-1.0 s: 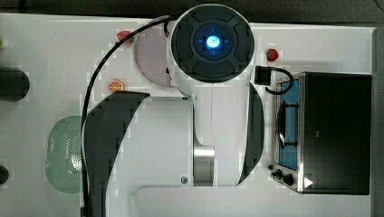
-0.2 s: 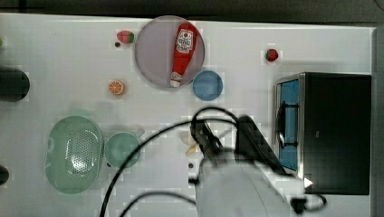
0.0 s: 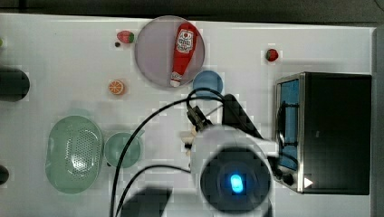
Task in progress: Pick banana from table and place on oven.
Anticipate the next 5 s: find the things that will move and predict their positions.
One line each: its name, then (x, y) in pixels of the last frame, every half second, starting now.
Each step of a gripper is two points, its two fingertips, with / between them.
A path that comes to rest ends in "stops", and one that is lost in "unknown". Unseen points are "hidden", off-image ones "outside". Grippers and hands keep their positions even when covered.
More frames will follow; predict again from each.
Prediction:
peeled toy banana: (193, 141) hidden hidden hidden hidden hidden hidden (298, 122) hidden hidden hidden
gripper: (221, 151)/(199, 120) (206, 153)/(189, 130) (200, 140)/(185, 119) (199, 144)/(185, 126) (196, 134)/(189, 124) (194, 123)/(188, 116) (205, 120)/(196, 107) (285, 114)/(275, 98) (353, 145)/(344, 133) (349, 158)/(331, 141) (334, 123)/(307, 101)

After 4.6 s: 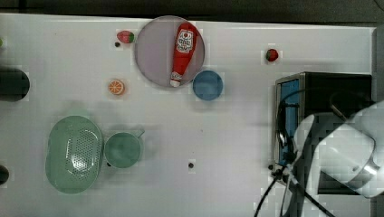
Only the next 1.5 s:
gripper: (350, 150)/(327, 129) (321, 117)/(292, 96) (254, 126)/(226, 92) (208, 149)/(183, 110)

